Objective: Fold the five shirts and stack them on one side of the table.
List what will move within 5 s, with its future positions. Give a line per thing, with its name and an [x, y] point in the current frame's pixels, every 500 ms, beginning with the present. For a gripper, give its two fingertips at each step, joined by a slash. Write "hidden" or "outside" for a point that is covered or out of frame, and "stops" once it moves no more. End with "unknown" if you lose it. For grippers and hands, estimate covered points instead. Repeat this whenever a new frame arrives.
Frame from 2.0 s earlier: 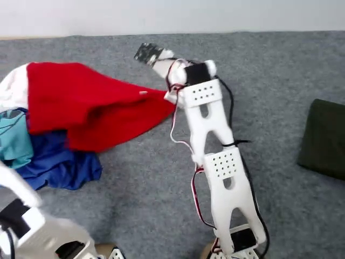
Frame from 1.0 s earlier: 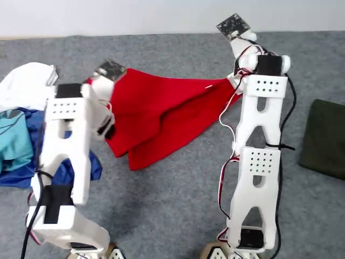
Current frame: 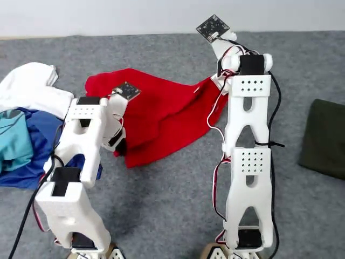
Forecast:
red t-shirt: [153, 115] [153, 115] [154, 112] [160, 115] [167, 120] [174, 125] [176, 133] [172, 137] stops
left gripper: [120, 154]/[114, 145] [119, 154]/[115, 149] [112, 131]/[108, 128] [103, 122]/[99, 119] [95, 118]/[91, 115] [86, 114]/[82, 112] [108, 155]/[97, 140] [97, 147]/[85, 133] [110, 165]/[97, 148] [129, 191]/[116, 170] [134, 190]/[123, 172]
right gripper: [222, 84]/[218, 80] [222, 84]/[218, 80] [225, 74]/[222, 70] [230, 71]/[226, 67] [234, 71]/[230, 67] [238, 71]/[234, 67] [234, 84]/[230, 79] [230, 85]/[226, 80] stops

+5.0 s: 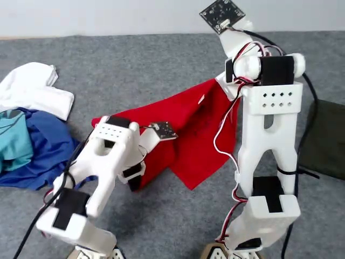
left gripper: [134, 190]/[123, 172] [138, 192]/[132, 177] [138, 180]/[134, 176] [143, 164]/[139, 160] [144, 168]/[139, 160] [146, 173]/[140, 160] [148, 187]/[142, 170] [147, 194]/[144, 177] [148, 190]/[145, 180] [150, 171]/[147, 167] [115, 131]/[111, 128]
right gripper: [229, 85]/[225, 80] [229, 85]/[225, 80] [229, 85]/[225, 80] [229, 85]/[225, 80] [229, 85]/[225, 80] [229, 85]/[225, 80] [226, 85]/[222, 80] [223, 85]/[218, 81] [223, 85]/[218, 81] [223, 85]/[218, 81] [237, 79]/[232, 75]

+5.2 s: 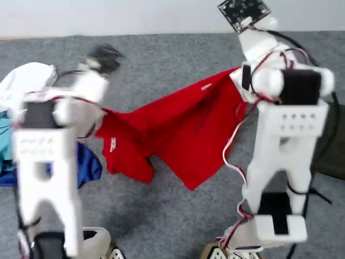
red t-shirt: [172, 129] [167, 147] [161, 165] [157, 189] [163, 155] [169, 147] [171, 143] [175, 126] [177, 115] [176, 132] [174, 147]
left gripper: [91, 111]/[86, 108] outside outside outside [4, 69]/[1, 65] [57, 70]/[54, 73] [83, 62]/[79, 66] [89, 30]/[85, 34] [91, 26]/[87, 30] [87, 69]/[84, 72] [81, 111]/[78, 110]
right gripper: [246, 76]/[241, 71] [285, 101]/[281, 97] [325, 127]/[320, 122] [342, 151]/[337, 147] [317, 117]/[312, 113] [280, 100]/[275, 98] [272, 87]/[267, 85] [265, 59]/[261, 57] [264, 50]/[259, 48] [261, 79]/[257, 76] [260, 107]/[257, 104]

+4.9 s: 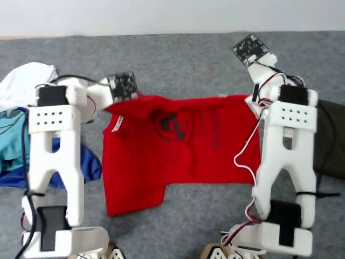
red t-shirt: [175, 146] [172, 151] [172, 154] [173, 156] stops
left gripper: [83, 105]/[80, 104] [74, 136]/[71, 133] [75, 166]/[72, 163] [85, 189]/[82, 186] [89, 197]/[82, 192] [89, 193]/[76, 186] [79, 188]/[63, 179] [52, 174]/[33, 170] [56, 175]/[37, 173] stops
right gripper: [260, 101]/[257, 98] [260, 132]/[257, 128] [259, 145]/[256, 141] [263, 149]/[259, 145] [265, 152]/[260, 148] [267, 154]/[259, 150] [272, 156]/[259, 151] [276, 148]/[261, 146] [251, 141]/[238, 137] [245, 143]/[234, 137] [243, 140]/[233, 133]

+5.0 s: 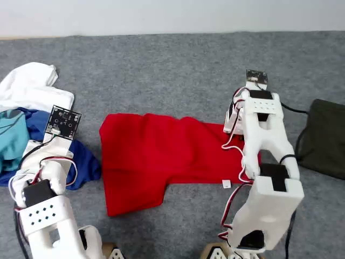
left gripper: [57, 176]/[38, 174] [57, 176]/[38, 174] [59, 178]/[40, 175] [59, 178]/[40, 175] [59, 178]/[40, 175] [59, 178]/[40, 175] [57, 175]/[39, 173] [71, 168]/[53, 163] [102, 151]/[87, 144] [117, 140]/[105, 133] [111, 142]/[103, 135]
right gripper: [243, 140]/[233, 133] [243, 137]/[234, 133] [241, 137]/[237, 135] [243, 132]/[239, 130] [246, 128]/[241, 126] [248, 123]/[244, 121] [245, 130]/[243, 122] [243, 132]/[240, 122] [238, 125]/[231, 119] [234, 120]/[226, 117] [236, 120]/[229, 118]

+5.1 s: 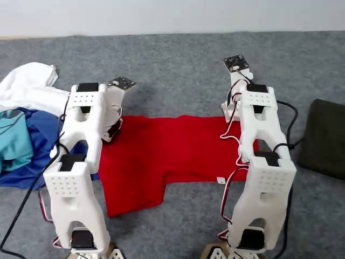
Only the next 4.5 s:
left gripper: [109, 142]/[102, 136] [119, 128]/[110, 123] [122, 123]/[114, 121] [118, 117]/[110, 117] [115, 116]/[107, 117] [112, 119]/[103, 118] [112, 129]/[103, 125] [127, 164]/[120, 158] [143, 183]/[138, 174] [147, 200]/[143, 189]
right gripper: [237, 120]/[230, 119] [240, 111]/[232, 108] [220, 128]/[215, 120] [228, 129]/[222, 121] [231, 134]/[226, 125] [231, 143]/[226, 131] [231, 153]/[226, 139] [228, 170]/[223, 157] [236, 166]/[228, 158] [264, 172]/[255, 166]

